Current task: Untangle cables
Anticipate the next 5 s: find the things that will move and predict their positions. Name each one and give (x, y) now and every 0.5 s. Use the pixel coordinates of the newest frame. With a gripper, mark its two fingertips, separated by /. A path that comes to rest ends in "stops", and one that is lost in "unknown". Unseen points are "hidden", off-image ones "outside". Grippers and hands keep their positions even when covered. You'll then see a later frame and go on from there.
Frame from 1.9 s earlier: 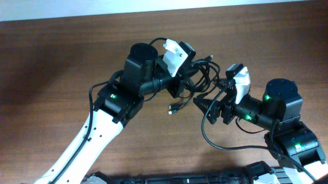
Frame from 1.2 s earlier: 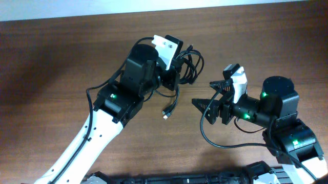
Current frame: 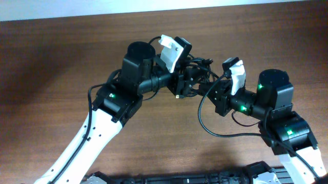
tangled black cables: (198, 76) (193, 81) (199, 63) (204, 44) (209, 29) (209, 29) (208, 29) (205, 29) (202, 30) (198, 30) (189, 27)
robot's left gripper: (191, 59)/(205, 73) (157, 57)/(183, 68) (155, 66)/(179, 76) (171, 56)/(192, 64) (195, 54)/(212, 65) (199, 55)/(213, 65) (202, 52)/(210, 57) (204, 49)/(209, 53) (206, 49)/(206, 50) (202, 52)/(202, 53) (192, 45)/(192, 45)
robot's right gripper: (201, 86)/(201, 86) (203, 84)/(203, 84) (204, 74)/(205, 74) (209, 55)/(209, 55) (216, 44)/(216, 44) (215, 44)/(215, 44) (214, 45)/(214, 45) (211, 48)/(211, 48) (208, 48)/(208, 48) (201, 55)/(207, 52) (200, 79)/(208, 65)

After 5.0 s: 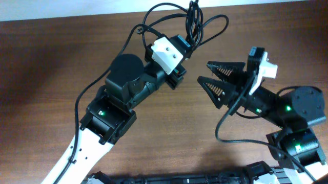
tangled black cables: (189, 27) (203, 42) (208, 45) (194, 38) (183, 41) (178, 42) (182, 43) (187, 44) (194, 47) (201, 51) (203, 56)
robot's left gripper: (192, 45)/(192, 45) (205, 64)/(206, 64) (210, 67)/(210, 67) (187, 49)/(188, 49) (177, 48)/(178, 48) (166, 48)/(166, 48) (168, 46)/(168, 46) (172, 46)/(173, 46) (184, 54)/(184, 55) (187, 56)/(187, 57) (191, 60)/(191, 60)
robot's right gripper: (200, 79)/(208, 65) (202, 75)/(212, 60) (209, 65)/(209, 65) (209, 63)/(209, 63) (211, 62)/(211, 62) (216, 57)/(216, 57) (222, 57)/(222, 57) (230, 60)/(230, 60) (224, 64)/(241, 57) (223, 65)/(239, 58) (230, 63)/(230, 63)

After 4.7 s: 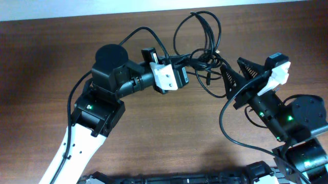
tangled black cables: (204, 52) (203, 59) (201, 63) (196, 56) (191, 48) (191, 43) (195, 50) (200, 57) (207, 62) (213, 66) (214, 62)
robot's left gripper: (190, 57)/(190, 57) (190, 64)/(190, 65) (182, 72)/(182, 72) (172, 69)/(173, 69) (175, 46)/(176, 47) (175, 42)/(175, 42) (177, 43)/(177, 43) (191, 54)/(191, 55) (193, 51)/(193, 51) (200, 59)/(200, 59) (201, 59)/(201, 59)
robot's right gripper: (223, 66)/(237, 60) (234, 56)/(234, 56) (239, 49)/(239, 49) (239, 49)/(239, 49) (222, 63)/(247, 53) (210, 77)/(235, 62) (208, 78)/(228, 60) (211, 78)/(220, 66) (211, 80)/(215, 71) (208, 74)/(211, 69) (202, 66)/(205, 63)

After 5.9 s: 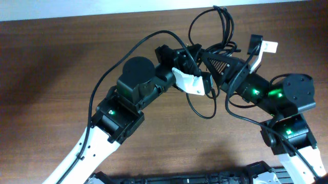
tangled black cables: (215, 55) (189, 43) (192, 46) (198, 73) (203, 78) (206, 82) (205, 89) (202, 103) (202, 98) (203, 93) (206, 90)
robot's left gripper: (198, 45)/(198, 45) (159, 21)/(159, 21) (178, 36)/(179, 36) (188, 59)/(188, 59) (194, 66)/(194, 66) (196, 67)/(196, 67) (191, 76)/(191, 76) (191, 101)/(191, 102) (194, 105)/(194, 105) (193, 75)/(193, 75) (195, 73)/(195, 74)
robot's right gripper: (203, 56)/(203, 56) (201, 63)/(201, 63) (199, 69)/(203, 60) (199, 88)/(210, 68) (198, 92)/(208, 71) (202, 84)/(203, 83) (201, 84)/(201, 84) (199, 94)/(200, 94) (212, 73)/(227, 57) (202, 92)/(211, 74) (199, 101)/(207, 82)

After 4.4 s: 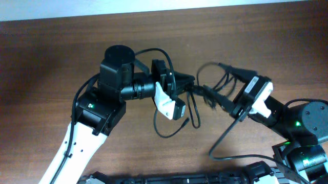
tangled black cables: (202, 94) (206, 90) (209, 87) (203, 100) (196, 112) (195, 101) (196, 72) (194, 54) (199, 59) (208, 71) (211, 74)
robot's left gripper: (193, 79)/(193, 79) (194, 72)/(194, 73) (197, 74)/(197, 74) (197, 74)/(197, 74) (190, 99)/(190, 99) (185, 59)/(185, 59) (178, 41)/(178, 41) (170, 36)/(170, 36) (185, 47)/(185, 48) (192, 51)/(192, 51) (198, 64)/(198, 64)
robot's right gripper: (205, 85)/(217, 67) (199, 101)/(207, 82) (199, 99)/(205, 85) (201, 92)/(201, 92) (203, 86)/(204, 86) (199, 94)/(199, 94) (197, 108)/(203, 92) (205, 97)/(227, 71) (233, 58)/(270, 47) (210, 73)/(240, 48) (213, 68)/(247, 43)

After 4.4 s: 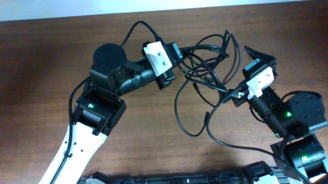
tangled black cables: (208, 71) (210, 74) (213, 77) (216, 80) (192, 69) (174, 62) (166, 55) (163, 58) (161, 63) (164, 72) (173, 85)
robot's left gripper: (191, 51)/(192, 51) (196, 59)/(196, 59) (199, 72)/(199, 72) (197, 75)/(197, 75) (167, 57)/(167, 57) (151, 47)/(151, 48) (143, 35)/(143, 35) (139, 32)/(139, 32) (128, 39)/(128, 39) (157, 62)/(157, 62) (162, 67)/(162, 68)
robot's right gripper: (211, 72)/(243, 48) (210, 71)/(242, 45) (225, 56)/(264, 36) (249, 43)/(295, 35) (275, 41)/(323, 43) (260, 57)/(302, 52) (206, 98)/(228, 72) (198, 103)/(216, 73) (197, 99)/(217, 68) (202, 80)/(228, 54) (215, 65)/(245, 52)

